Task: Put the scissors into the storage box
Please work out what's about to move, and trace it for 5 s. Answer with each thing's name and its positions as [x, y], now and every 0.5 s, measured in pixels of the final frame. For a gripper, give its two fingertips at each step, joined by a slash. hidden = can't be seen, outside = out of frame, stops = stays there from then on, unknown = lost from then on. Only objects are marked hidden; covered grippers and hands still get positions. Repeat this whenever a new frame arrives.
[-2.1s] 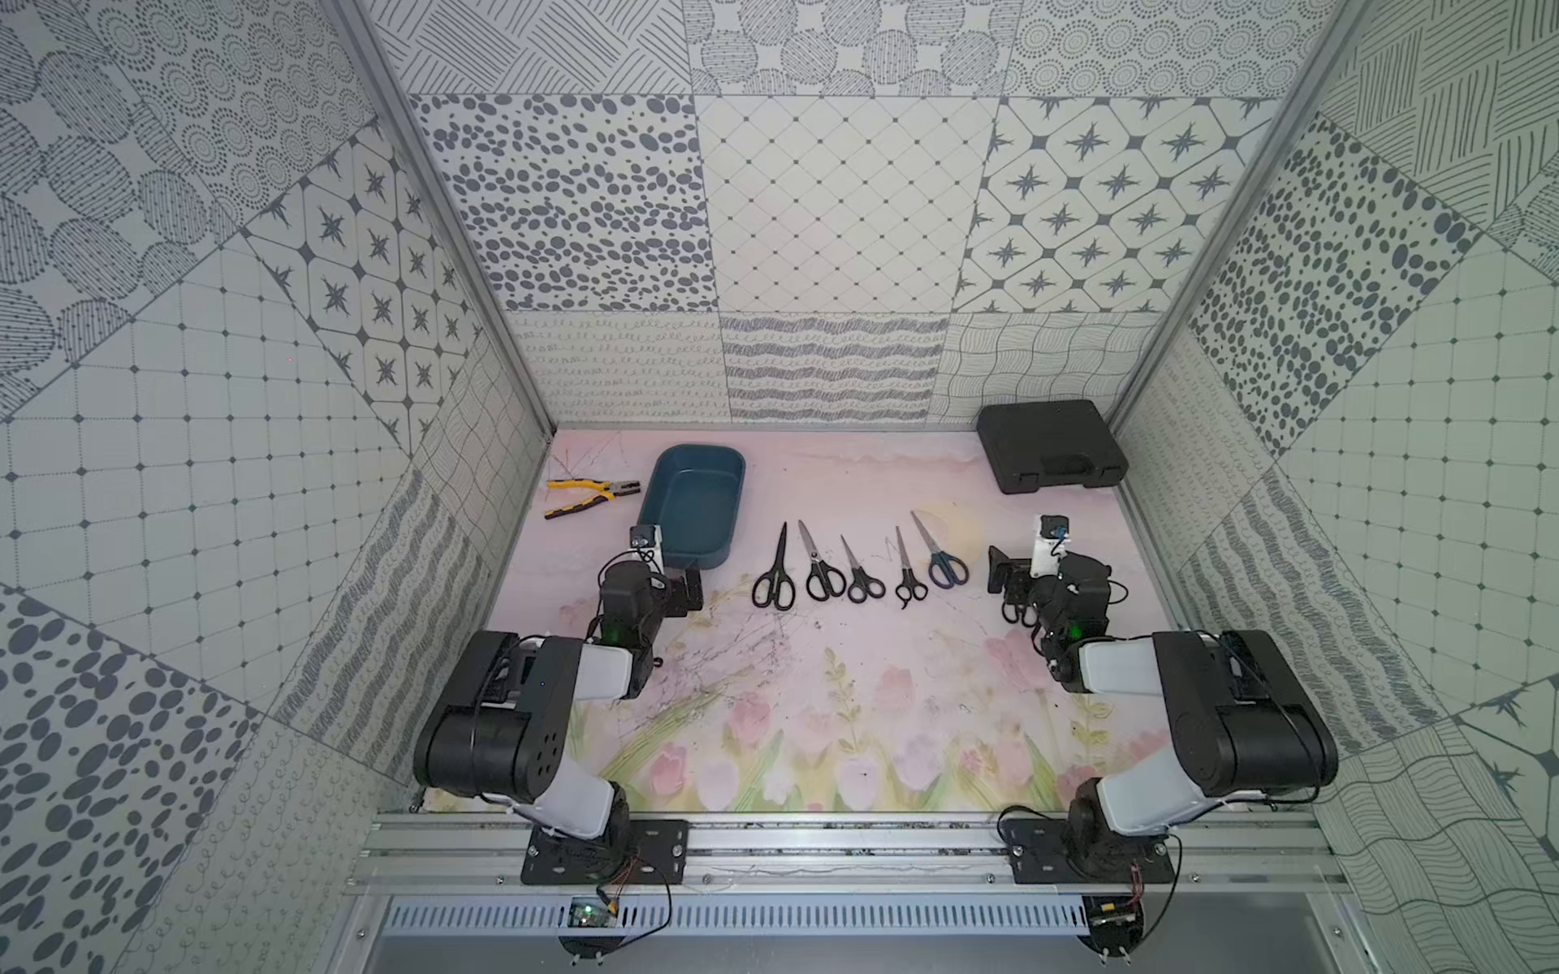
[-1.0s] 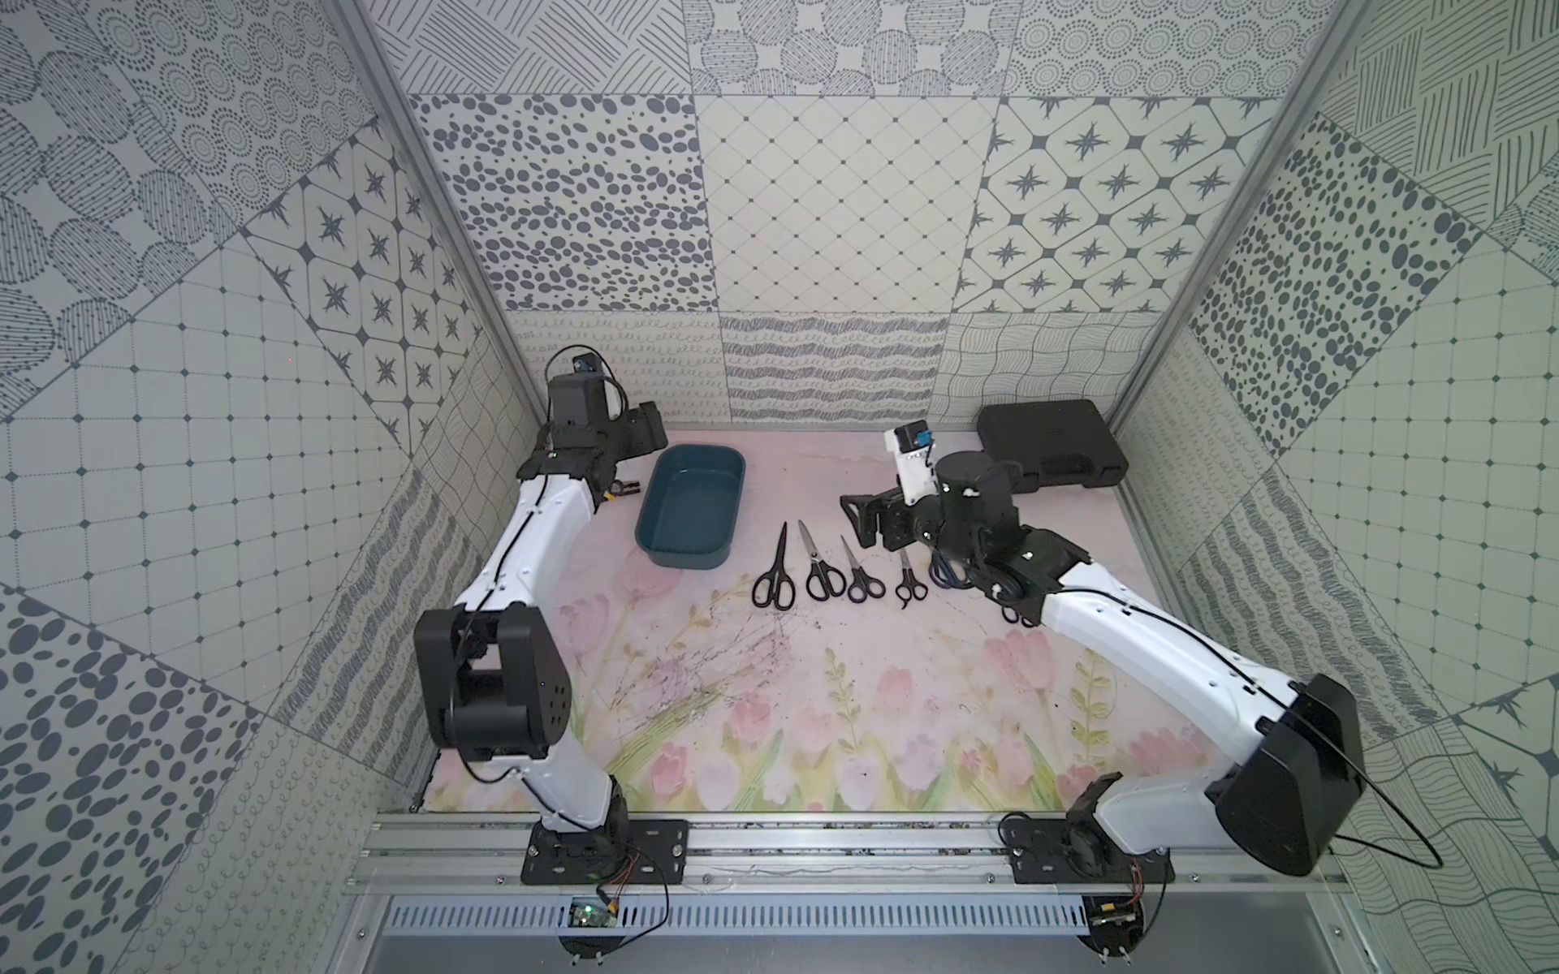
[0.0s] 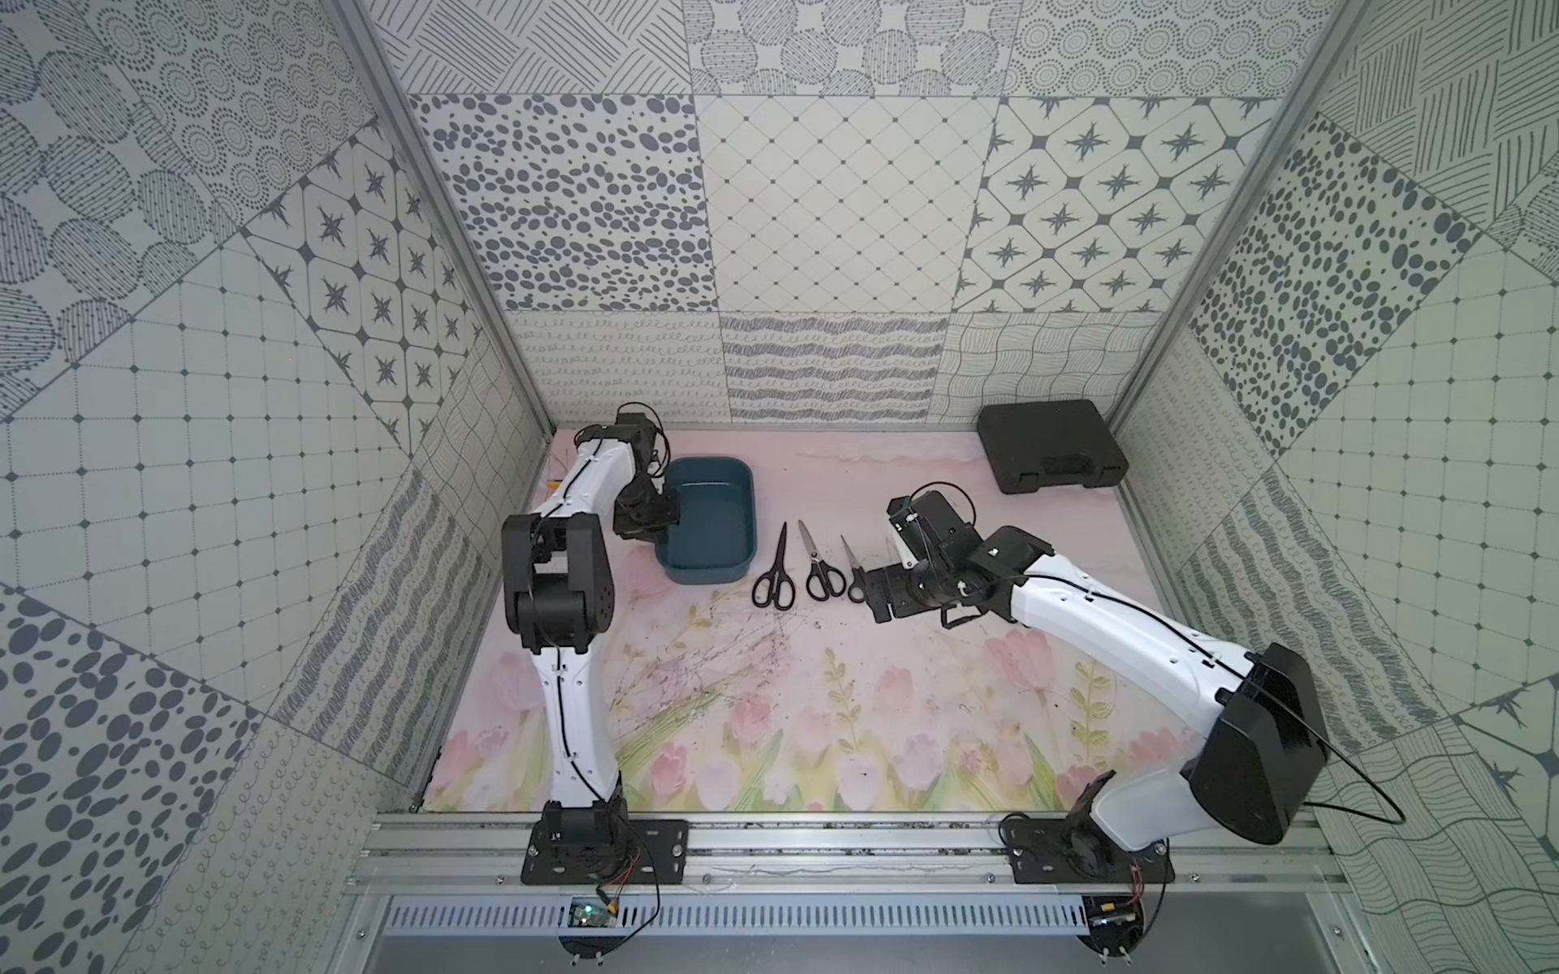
teal storage box: [706, 519] [705, 574] [704, 593] stops
robot's left gripper: [664, 543]/[668, 543] [659, 614]/[664, 613] [654, 617]/[664, 616] [633, 590]/[662, 586] [741, 532]/[785, 536] [782, 574]/[819, 578] [777, 588]/[808, 589] [774, 593]/[801, 594] [773, 581]/[806, 581] [772, 587]/[797, 587] [782, 590]/[793, 591]
robot's right gripper: [867, 598]/[924, 584] [863, 601]/[920, 587] [843, 591]/[898, 578] [857, 579]/[910, 571] [903, 574]/[956, 573] [882, 606]/[932, 590] [888, 600]/[939, 582] stops

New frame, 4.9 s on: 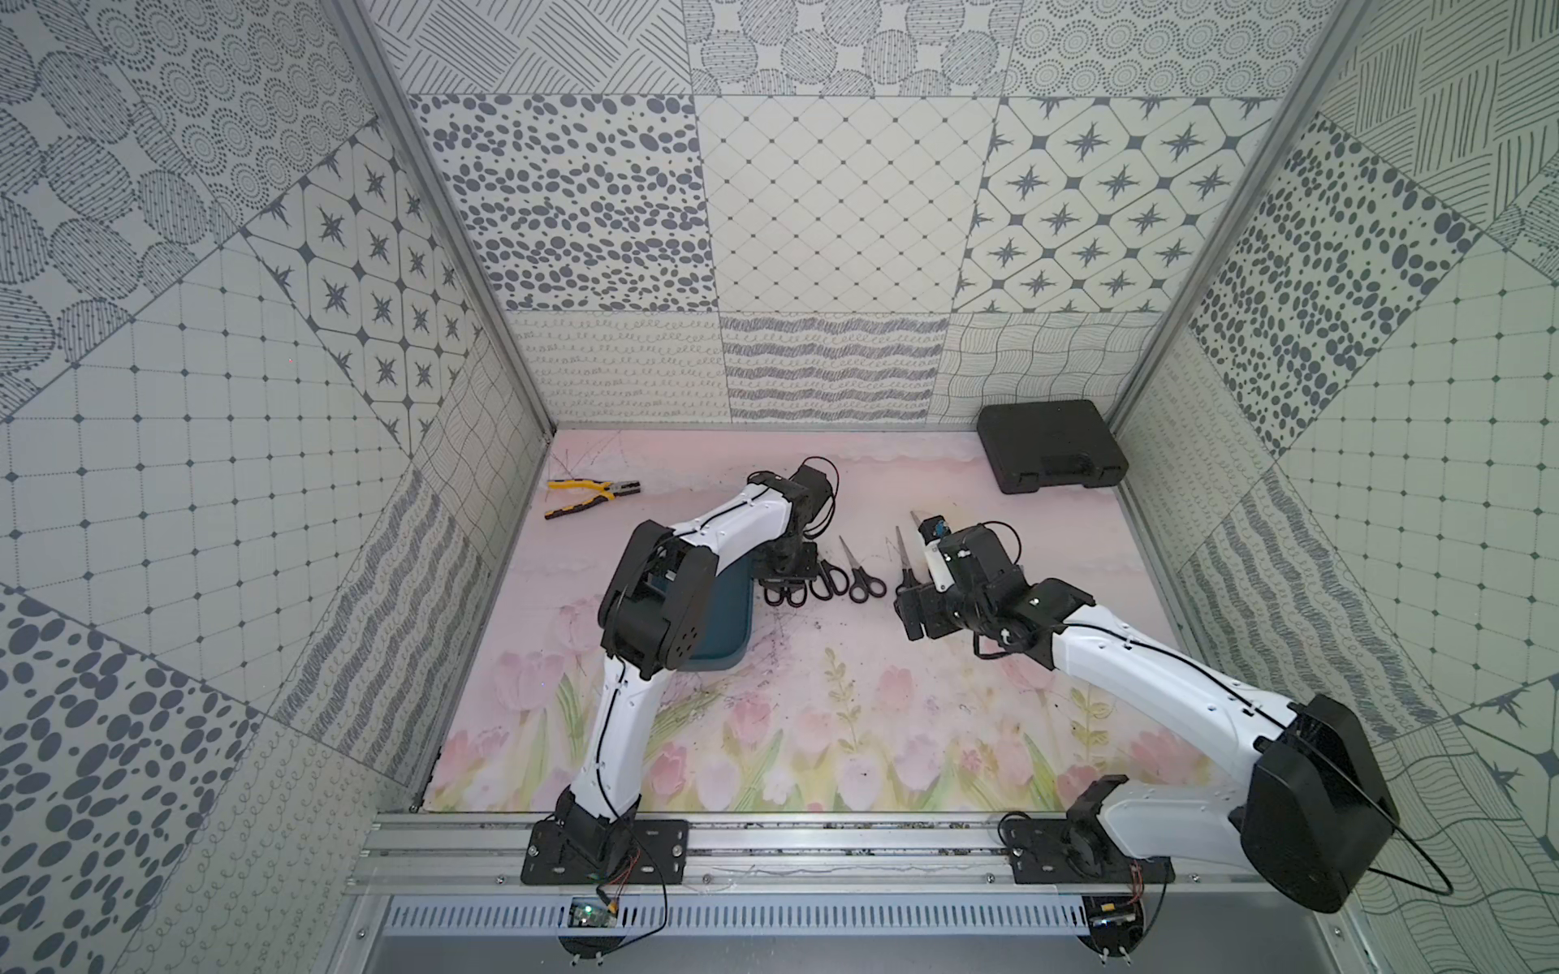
large all-black scissors: [784, 572] [789, 548] [714, 590] [702, 614] [706, 623] [706, 623] hidden hidden hidden hidden [706, 623]
large black-handled steel scissors: [823, 567] [823, 567] [823, 567] [823, 567] [823, 567] [823, 567] [823, 567] [823, 567] [823, 567] [821, 563] [790, 545]
robot's left gripper: [782, 590]/[793, 591] [787, 566]/[799, 566] [712, 594]/[725, 593] [698, 631]/[711, 630] [695, 584]/[738, 583] [808, 571]/[842, 571] [824, 577]/[850, 575] [826, 576]/[846, 574] [822, 587]/[840, 585] [821, 588]/[830, 587] [793, 552]/[803, 552]
robot's right gripper: [896, 606]/[949, 588] [894, 610]/[948, 592] [881, 615]/[931, 593] [867, 612]/[917, 589] [877, 605]/[930, 583] [936, 587]/[994, 589] [934, 590]/[992, 592] [930, 593]/[987, 593] [930, 592]/[987, 590] [930, 593]/[987, 591] [886, 604]/[932, 587]

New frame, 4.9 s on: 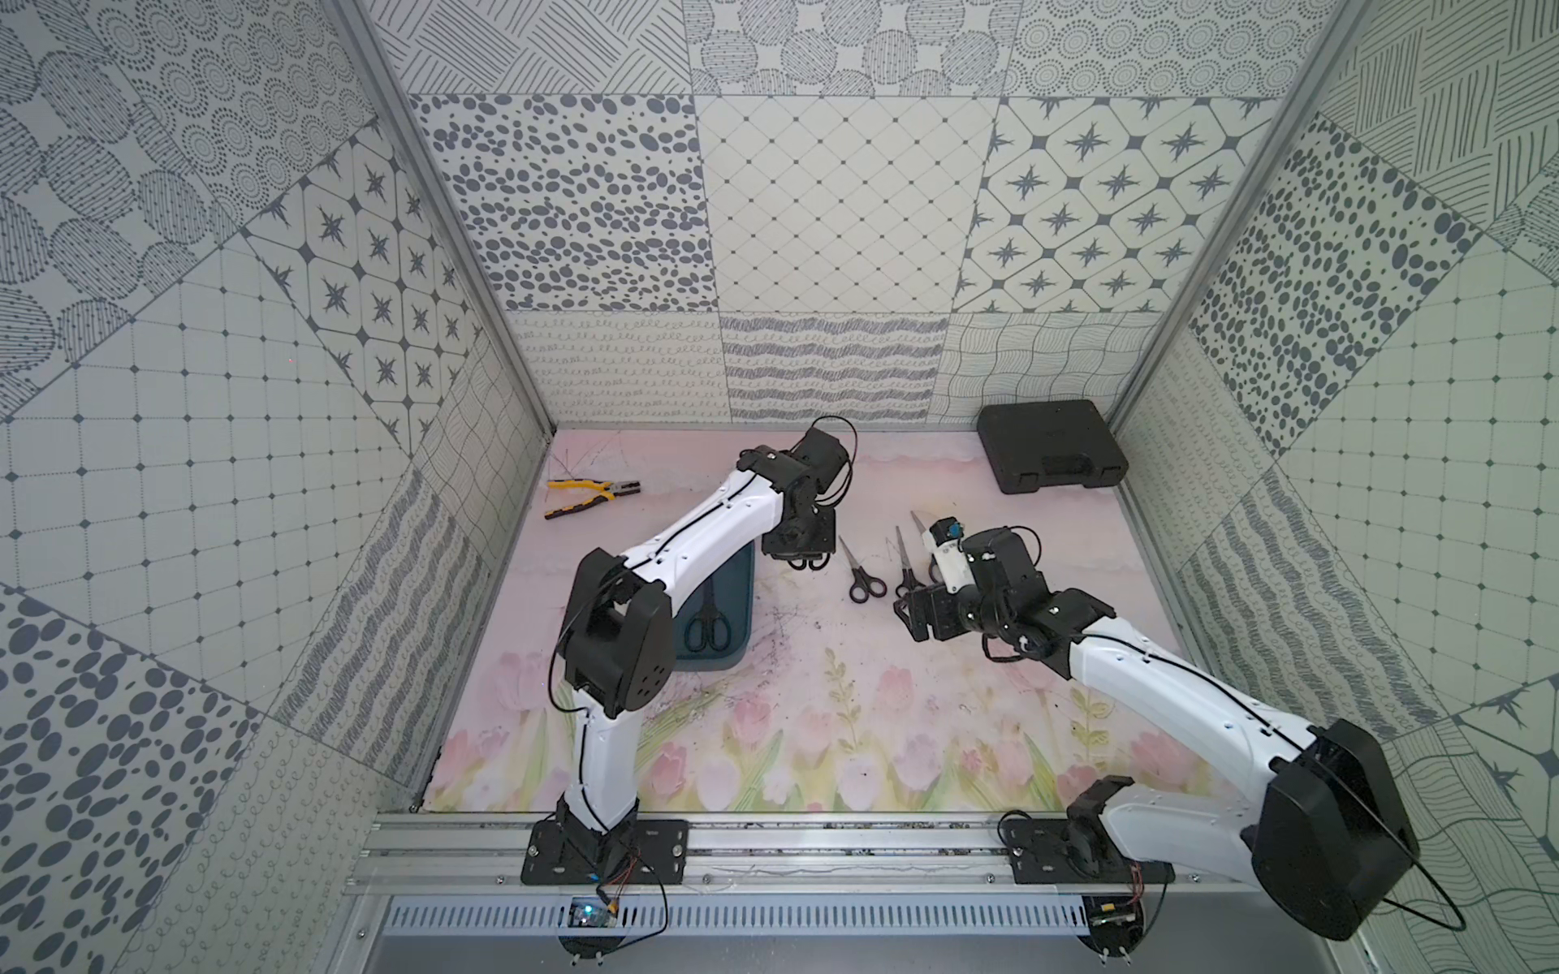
large black-handled steel scissors: [806, 538] [694, 586] [692, 611] stops
small black-handled scissors: [862, 575] [862, 575] [862, 575] [862, 575] [862, 575] [862, 575] [863, 575] [866, 578] [852, 581] [778, 590] [718, 593]
robot's left gripper: [803, 555]/[813, 554] [701, 606]/[712, 606] [691, 621]/[701, 620] [686, 616]/[704, 615] [691, 572]/[721, 570] [718, 573]/[749, 578] [725, 574]/[755, 579] [725, 579]/[756, 584] [707, 582]/[739, 585] [654, 624]/[685, 614] [628, 639]/[659, 624]
robot's right gripper: [894, 608]/[942, 592] [857, 592]/[890, 577] [859, 600]/[887, 589] [856, 589]/[884, 581] [856, 591]/[880, 583] [859, 590]/[880, 584] [865, 588]/[874, 586] [866, 589]/[875, 586] [862, 597]/[870, 594] [768, 609]/[777, 605] [703, 607]/[713, 605]

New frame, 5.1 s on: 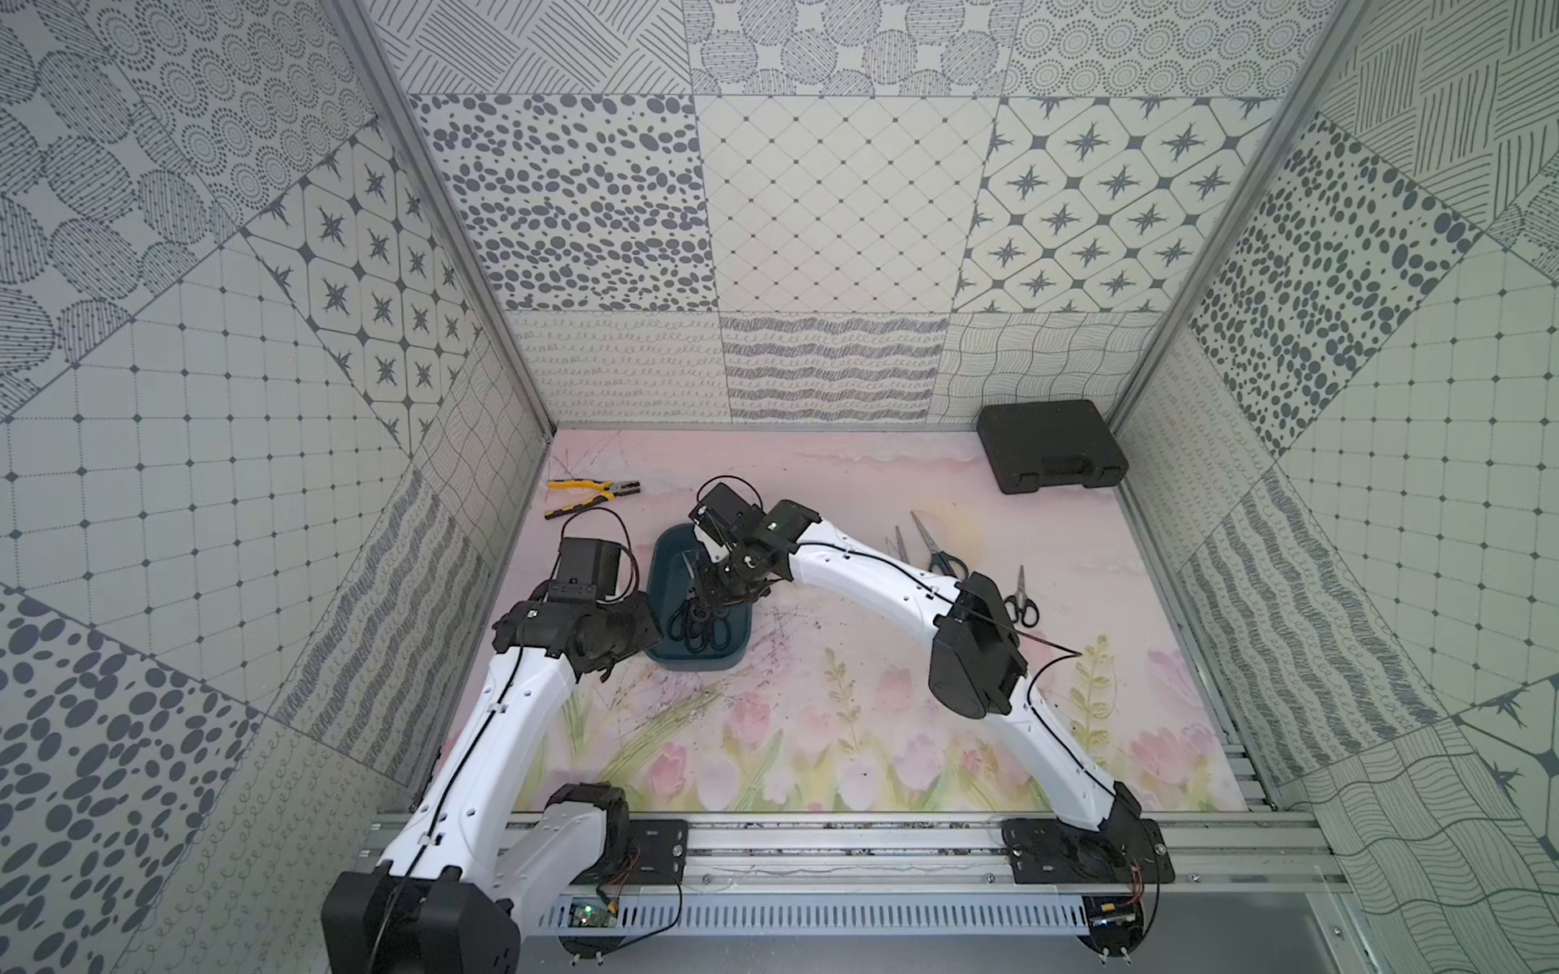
teal storage box: [699, 594] [699, 594] [702, 594] [724, 587] [741, 584] [760, 582] stops
large all-black scissors: [706, 623] [706, 623] [711, 621] [733, 609] [753, 609] [770, 606] stops
large black-handled steel scissors: [689, 611] [689, 611] [689, 606] [706, 604] [726, 601] [743, 599] stops
small black-handled scissors: [706, 594] [711, 592] [714, 592] [731, 587] [750, 587] [770, 584] stops
robot's left gripper: [625, 640]/[656, 624] [633, 637]/[665, 624] [645, 639]/[671, 630] [672, 634]/[684, 631] [691, 620]/[695, 619] [709, 613]/[714, 612] [711, 614]/[715, 614] [711, 614]/[716, 614] [712, 615]/[720, 614] [699, 608]/[733, 603] [689, 589]/[727, 583]
robot's right gripper: [694, 605]/[714, 602] [751, 577]/[786, 569] [914, 570]/[944, 570] [913, 582]/[937, 581] [904, 591]/[926, 589] [905, 588]/[924, 586] [900, 592]/[919, 589] stops

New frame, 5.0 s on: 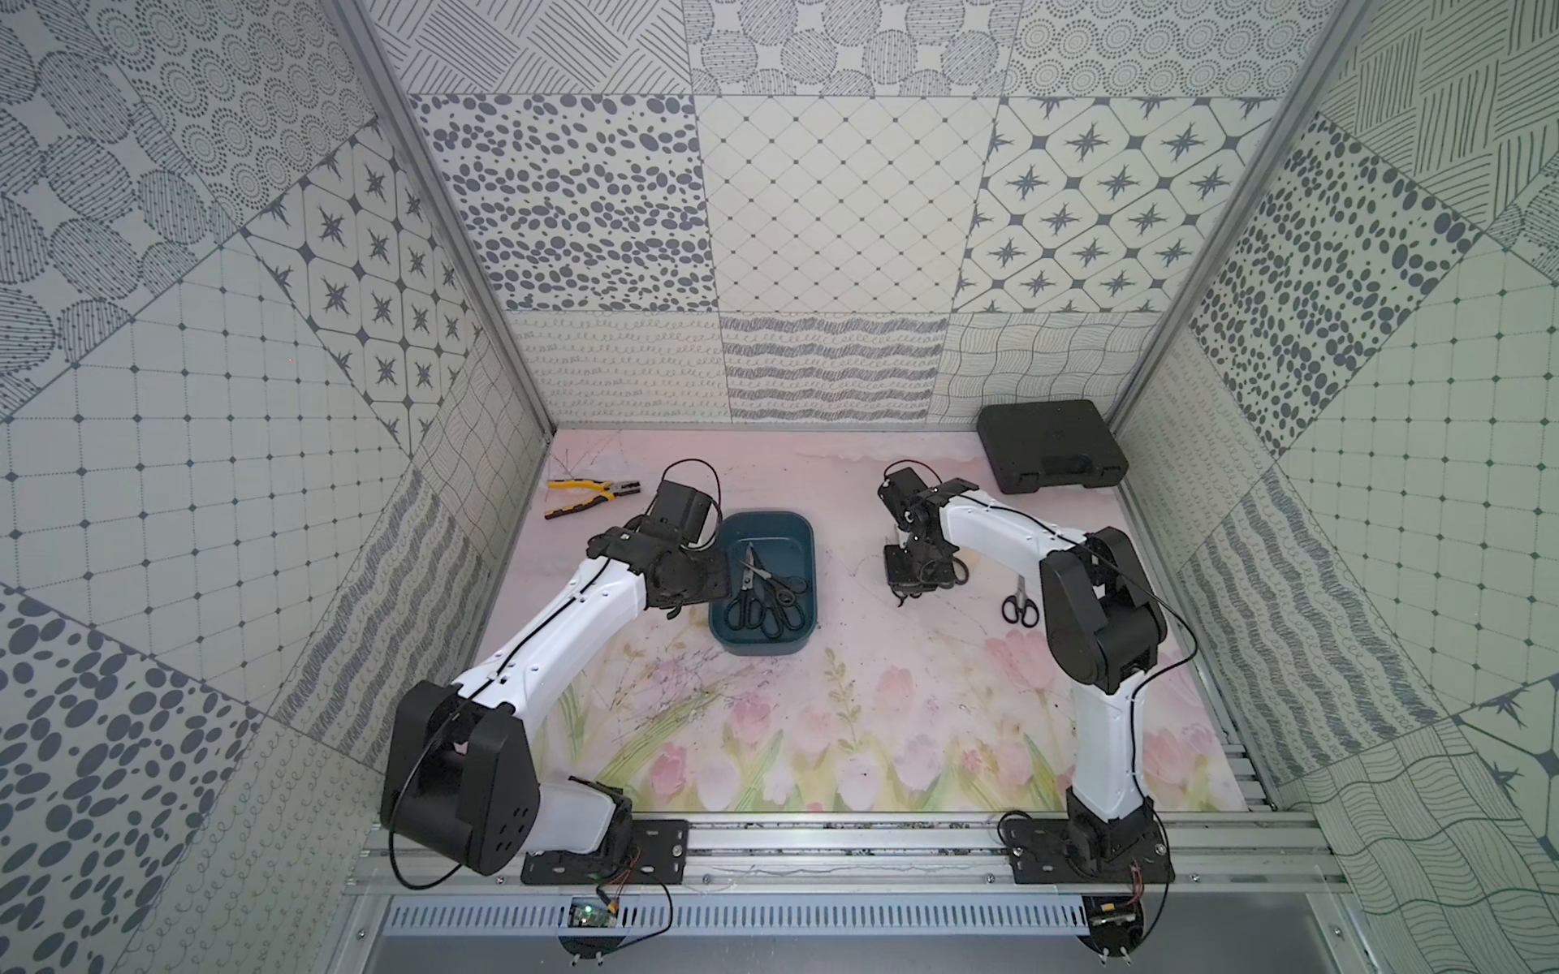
slim barber scissors: [904, 572] [865, 543] [786, 563] [775, 584] hidden hidden hidden hidden hidden hidden hidden
robot's left gripper: [690, 588]/[727, 582] [684, 599]/[722, 593] [679, 601]/[719, 596] [683, 597]/[732, 593] [861, 582]/[906, 613] [909, 615]/[949, 648] [905, 623]/[945, 656] [904, 625]/[944, 658] [901, 624]/[941, 656] [898, 621]/[939, 655] [893, 614]/[934, 649]
robot's right gripper: [905, 591]/[910, 591] [864, 563]/[869, 563] [787, 592]/[792, 591] [774, 586]/[810, 576] [966, 543]/[1001, 548] [940, 559]/[972, 555] [942, 573]/[967, 568] [939, 574]/[970, 565] [932, 571]/[954, 566] [932, 572]/[942, 571] [932, 576]/[942, 575]

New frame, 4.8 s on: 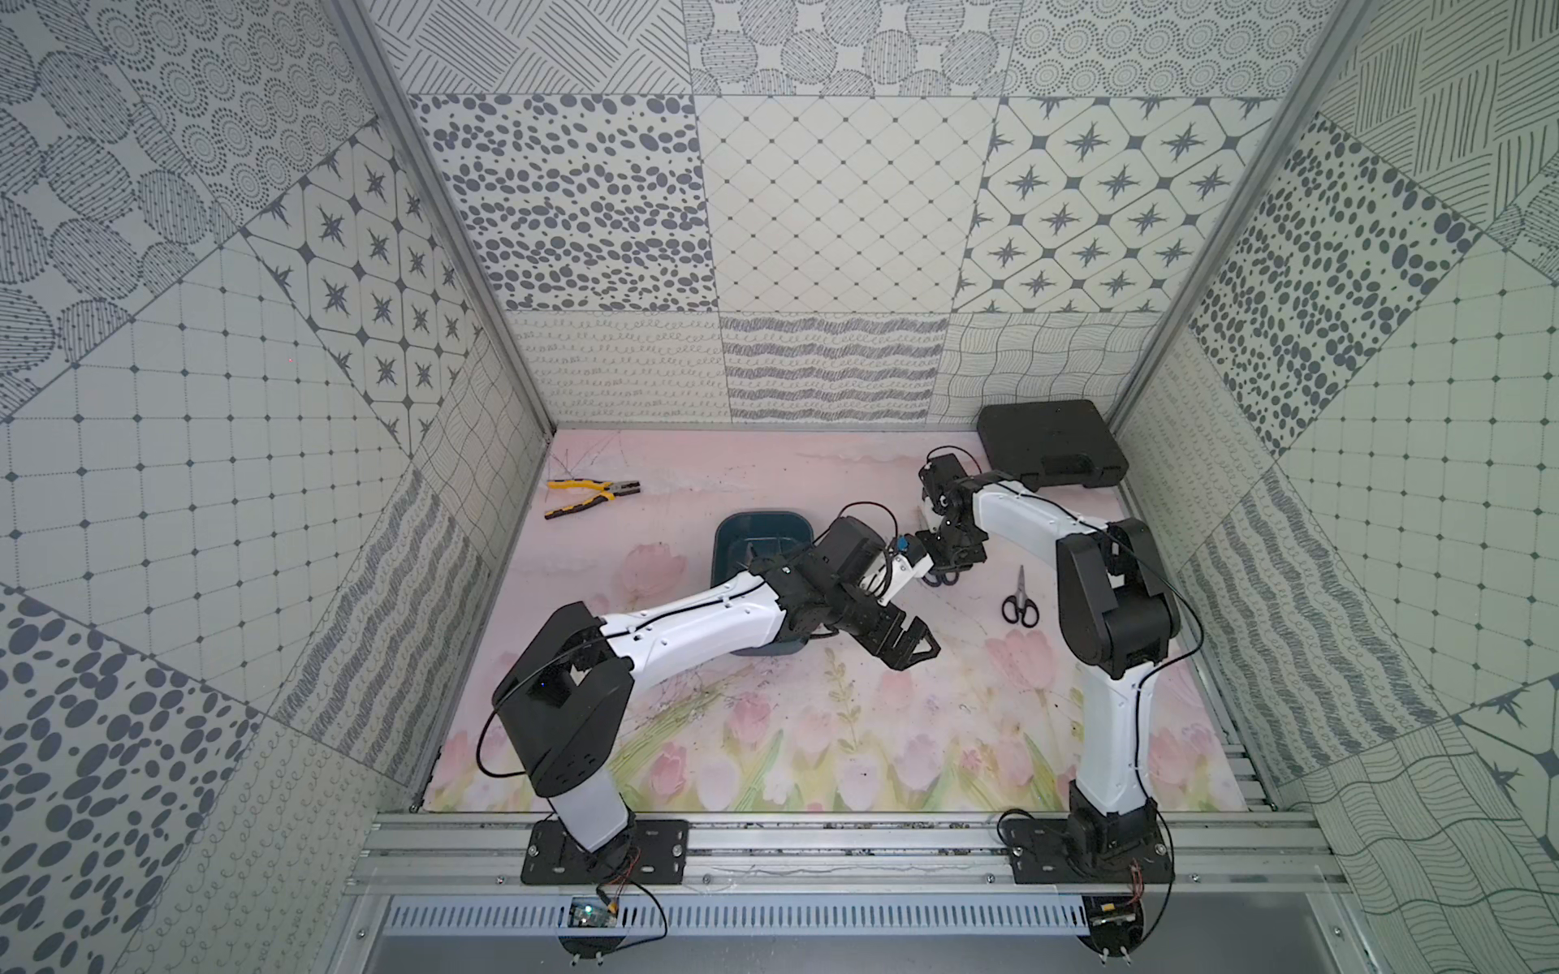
blue-handled scissors: [938, 558] [894, 536] [791, 570] [774, 585] [772, 592] [772, 592] [772, 592] [772, 592] [772, 592] hidden [772, 592]
small black-handled scissors: [1021, 601] [1021, 601] hidden hidden [1021, 601] [1021, 601] [1021, 601] [1021, 600] [1021, 599] [1004, 599] [936, 569]
robot's left gripper: [896, 618]/[938, 652] [812, 567]/[859, 588] [686, 582]/[739, 567] [673, 595]/[725, 573] [755, 549]/[811, 553] [910, 592]/[955, 626] [917, 610]/[962, 642] [916, 614]/[960, 646] [916, 614]/[960, 646] [904, 599]/[949, 634] [832, 574]/[882, 599]
robot's right gripper: [932, 572]/[942, 571] [893, 555]/[904, 553] [783, 600]/[793, 597] [760, 593]/[789, 590] [885, 520]/[922, 525] [1012, 583]/[1044, 593] [1013, 604]/[1039, 611] [1014, 608]/[1028, 611] [1013, 608]/[1024, 611] [998, 610]/[1009, 612] [932, 582]/[943, 582]

